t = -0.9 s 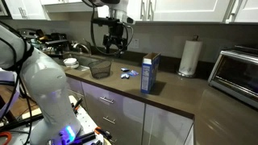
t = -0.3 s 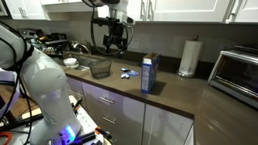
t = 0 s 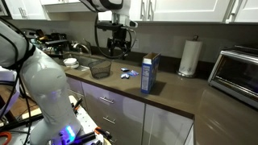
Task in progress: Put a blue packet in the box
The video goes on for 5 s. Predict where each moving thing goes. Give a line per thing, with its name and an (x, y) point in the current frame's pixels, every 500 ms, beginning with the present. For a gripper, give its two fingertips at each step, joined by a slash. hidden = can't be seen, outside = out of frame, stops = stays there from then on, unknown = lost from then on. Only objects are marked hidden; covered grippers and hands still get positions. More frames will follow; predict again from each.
blue and white packet: (125, 76) (125, 76) (125, 76) (125, 76) (125, 76) (125, 76) (125, 75) (124, 74) (123, 72) (125, 65) (131, 54)
gripper: (123, 60)/(112, 57) (129, 63)/(118, 61) (134, 66)/(124, 64) (138, 67)/(128, 65) (137, 71)/(128, 68) (134, 74)/(125, 71) (130, 78)/(123, 75) (125, 77)/(122, 76) (122, 76)/(121, 76) (126, 67)/(125, 66) (133, 54)/(132, 54)

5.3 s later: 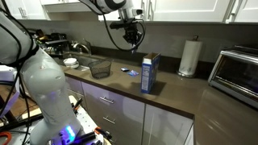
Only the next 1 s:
blue and white packet: (134, 49) (142, 42) (149, 46)
gripper: (136, 49)/(135, 49) (144, 41)/(142, 41) (151, 46)/(149, 46)

